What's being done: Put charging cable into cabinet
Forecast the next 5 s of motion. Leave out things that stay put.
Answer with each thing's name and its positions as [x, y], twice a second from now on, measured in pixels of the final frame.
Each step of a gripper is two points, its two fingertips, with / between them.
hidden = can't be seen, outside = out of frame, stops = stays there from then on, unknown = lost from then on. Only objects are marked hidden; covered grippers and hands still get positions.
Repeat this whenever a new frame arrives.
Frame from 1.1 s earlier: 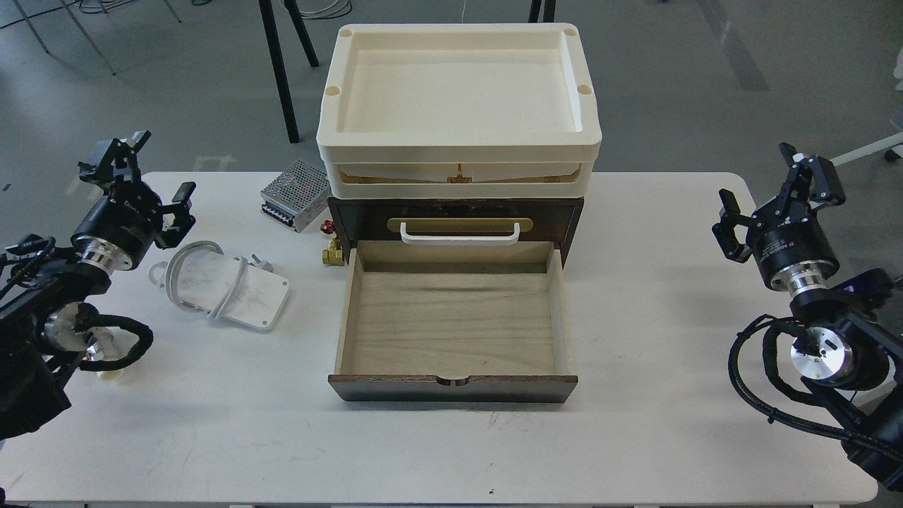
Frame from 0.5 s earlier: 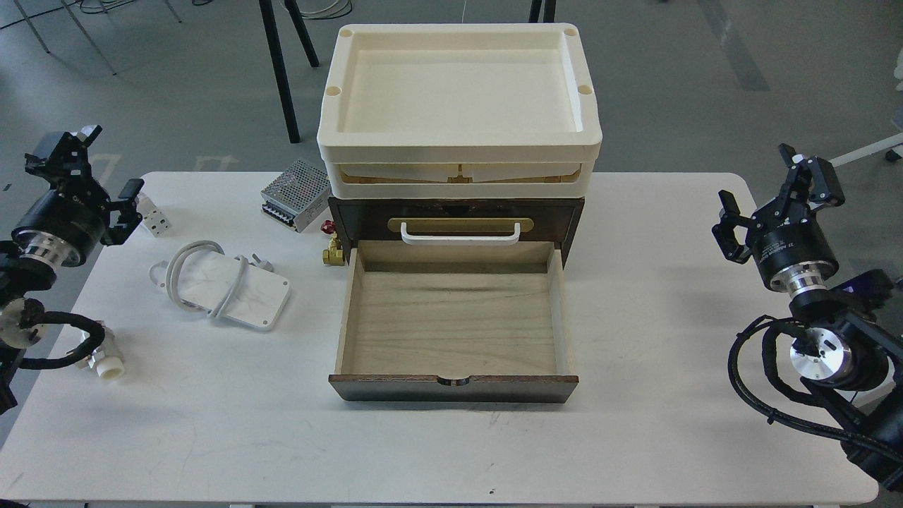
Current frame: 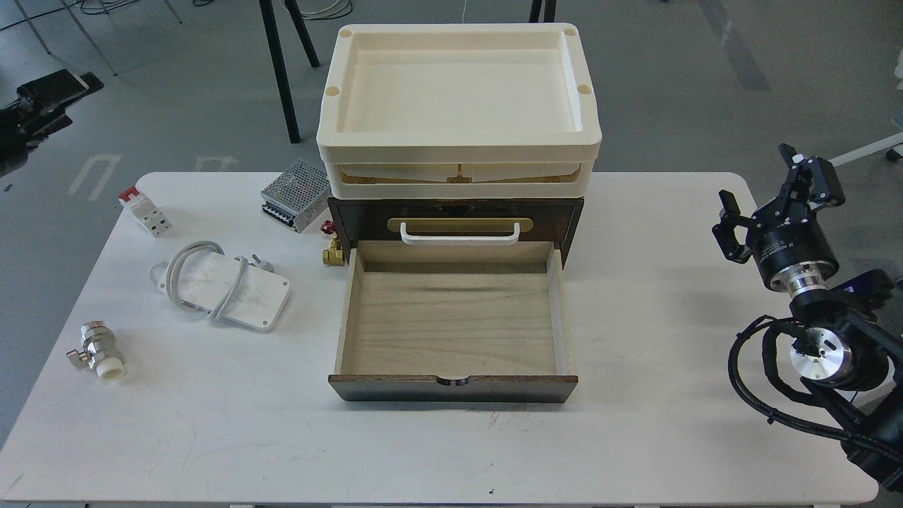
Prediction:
white power strip with coiled cable: [227, 286] [227, 286] [227, 286] [227, 286] [227, 286] [229, 272] [151, 221] [31, 142] [11, 20] hidden [449, 87]
robot's left gripper: [96, 99]/[68, 134] [174, 172]/[129, 177] [212, 250]/[166, 238] [211, 275]/[170, 264] [183, 277]/[177, 276] [181, 260]/[180, 260] [87, 213]/[86, 213] outside outside outside [362, 59]/[362, 59]

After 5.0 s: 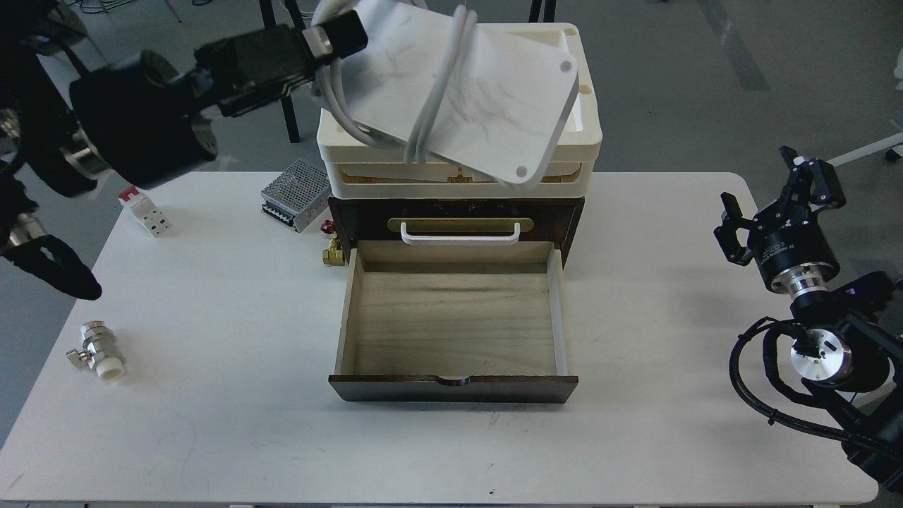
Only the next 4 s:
white power strip with coiled cable: [449, 87] [497, 274] [470, 289] [460, 295] [454, 308] [450, 326] stops
robot's left gripper: [362, 59]/[362, 59] [441, 242]/[441, 242] [422, 271]/[420, 271] [415, 278]/[413, 278] [415, 292]/[410, 293] [430, 309]/[407, 313] [416, 301]/[390, 304] [374, 282]/[351, 280] [161, 193]/[168, 236]

